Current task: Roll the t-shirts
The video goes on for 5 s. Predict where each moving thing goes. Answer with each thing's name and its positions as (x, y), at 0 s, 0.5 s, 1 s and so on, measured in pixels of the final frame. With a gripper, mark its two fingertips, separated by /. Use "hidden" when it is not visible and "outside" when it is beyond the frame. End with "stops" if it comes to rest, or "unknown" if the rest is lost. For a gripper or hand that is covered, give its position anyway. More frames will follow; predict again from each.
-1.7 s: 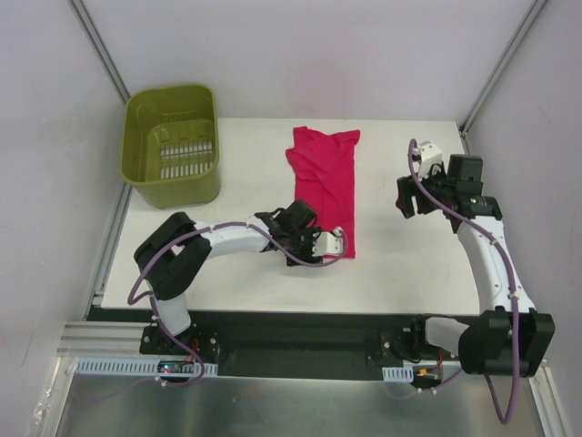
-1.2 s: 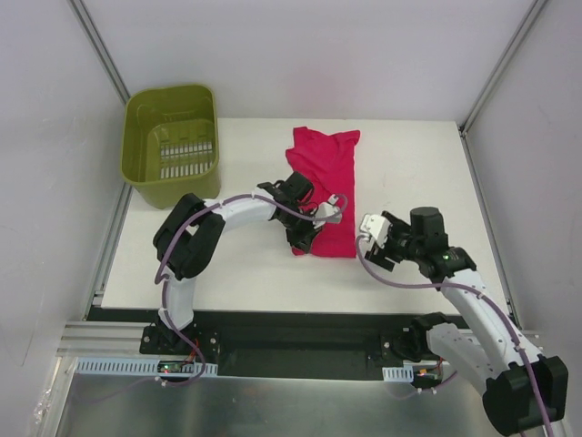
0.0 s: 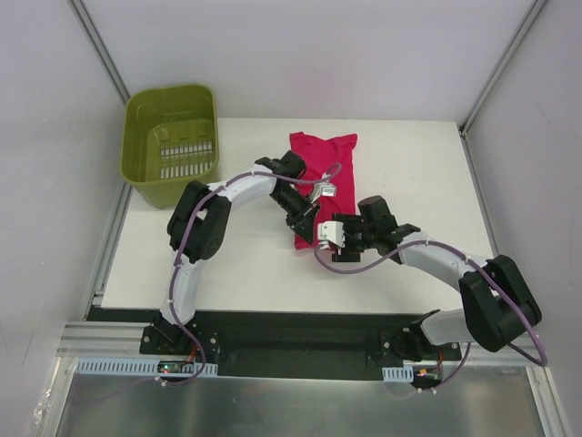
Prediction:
robot's left gripper: (313, 241)/(314, 242) (309, 231)/(310, 232) (290, 231)/(297, 243) (279, 224)/(287, 244) (294, 227)/(298, 248) (286, 225)/(289, 248) (306, 223)/(307, 243) (310, 234)/(310, 245) (295, 228)/(300, 246) (301, 224)/(308, 241) (298, 233)/(303, 246)
robot's right gripper: (336, 253)/(336, 228) (334, 248)/(333, 241) (337, 248)/(337, 246) (338, 241)/(338, 240) (343, 246)/(343, 245) (339, 244)/(339, 242) (339, 244)/(339, 242) (344, 246)/(344, 244) (342, 245)/(342, 243) (338, 241)/(339, 240) (331, 242)/(331, 241)

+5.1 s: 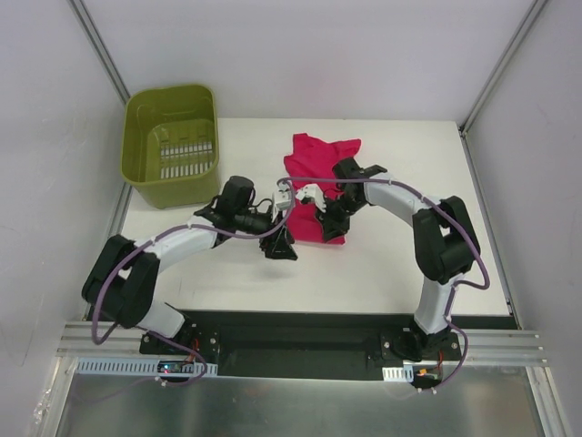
red t-shirt: (319, 188) (324, 188) (325, 191) (326, 192) (325, 196) stops
robot's left gripper: (293, 236)/(298, 250) (262, 234)/(269, 254) (281, 218)/(293, 232) (309, 217)/(318, 231) (316, 232)/(318, 235) (306, 244)/(306, 244) (305, 243)/(305, 243) (302, 236)/(304, 237) (275, 213)/(287, 220) (294, 234)/(294, 256) (306, 237)/(304, 248)
robot's right gripper: (326, 240)/(326, 238) (344, 238)/(345, 237) (346, 245)/(346, 244) (345, 246)/(346, 245) (344, 246)/(345, 245) (340, 255)/(341, 255) (339, 255)/(339, 255) (336, 248)/(336, 248) stops

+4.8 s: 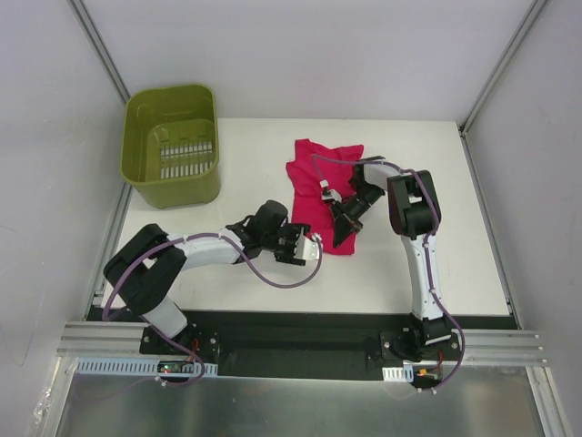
red t-shirt: (323, 197) (323, 199) (323, 195) (323, 193) (322, 194) (320, 202) (318, 211) stops
robot's left gripper: (304, 235)/(302, 253) (306, 241)/(305, 242) (312, 233)/(312, 235) (313, 229)/(313, 230) (310, 232)/(310, 232) (302, 239)/(302, 240) (304, 241)/(304, 241) (301, 240)/(302, 240) stops
robot's right gripper: (336, 247)/(336, 247) (334, 240)/(339, 244) (376, 215)/(387, 199) (346, 249)/(350, 228) (339, 248)/(342, 229) (334, 240)/(334, 237) (339, 254)/(339, 252) (339, 244)/(339, 241) (339, 243)/(339, 238) (343, 240)/(344, 235) (399, 161)/(426, 138)

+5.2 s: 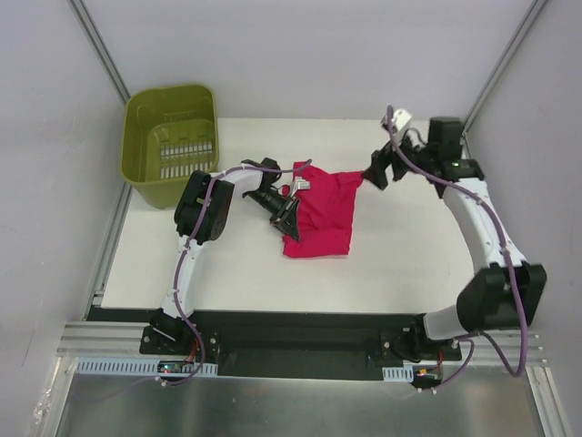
robot's left gripper: (299, 239)/(300, 239) (299, 239)/(300, 239) (299, 239)/(299, 239) (298, 240)/(299, 240) (291, 218)/(296, 223) (298, 238)/(296, 258) (304, 231)/(300, 249) (301, 239)/(300, 241) (310, 244)/(310, 245) stops
robot's right gripper: (360, 176)/(378, 156) (336, 236)/(346, 226) (331, 238)/(336, 234) (334, 251)/(335, 251) (338, 253)/(339, 253) (336, 245)/(336, 246) (335, 241)/(336, 242) (334, 228)/(339, 239) (387, 207)/(408, 187) (349, 258)/(353, 228) (338, 260)/(336, 230)

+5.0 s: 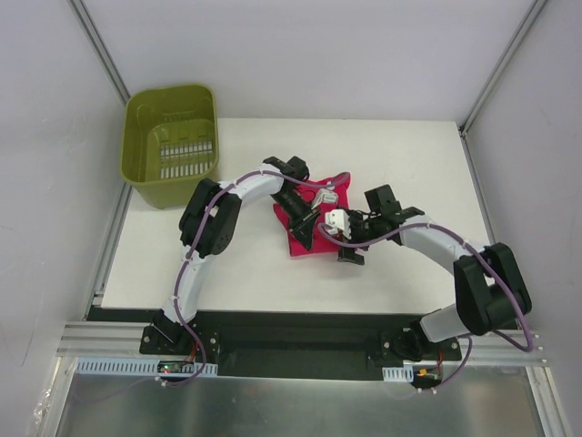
red t-shirt: (316, 215) (318, 223) (318, 228) (317, 231) stops
robot's left gripper: (311, 247)/(312, 248) (308, 248)/(309, 248) (308, 246)/(308, 247) (304, 251)/(304, 251) (301, 252)/(301, 252) (299, 251)/(300, 250) (301, 247)/(301, 247) (300, 249)/(300, 249) stops
robot's right gripper: (337, 260)/(336, 230) (339, 254)/(338, 249) (339, 272)/(335, 252) (339, 259)/(339, 258) (337, 257)/(335, 253) (372, 220)/(389, 192) (353, 193)/(373, 174) (336, 253)/(343, 228) (333, 259)/(331, 234) (334, 266)/(332, 248) (332, 254)/(332, 253)

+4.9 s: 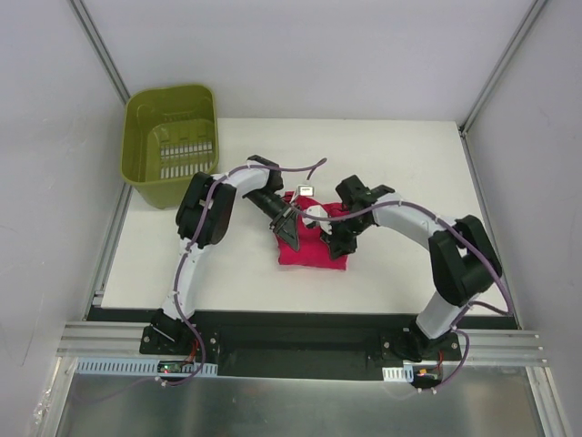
red t-shirt: (314, 232) (313, 232) (314, 250) (314, 263) (316, 262) (317, 259) (318, 256) (319, 255) (320, 255) (324, 253) (319, 259)
robot's left gripper: (299, 249)/(299, 249) (294, 249)/(295, 249) (296, 275)/(296, 275) (296, 286)/(296, 286) (273, 253)/(277, 253) (277, 232)/(279, 250) (299, 271)/(297, 290) (301, 281)/(300, 291) (303, 281)/(302, 283) (311, 277)/(311, 279) (307, 281)/(307, 282)
robot's right gripper: (331, 257)/(331, 257) (331, 253)/(331, 252) (334, 276)/(334, 275) (336, 293)/(336, 292) (337, 294)/(336, 293) (338, 281)/(338, 281) (337, 280)/(338, 280) (337, 278)/(337, 278) (341, 231)/(350, 228) (359, 269)/(365, 235) (344, 293)/(339, 261)

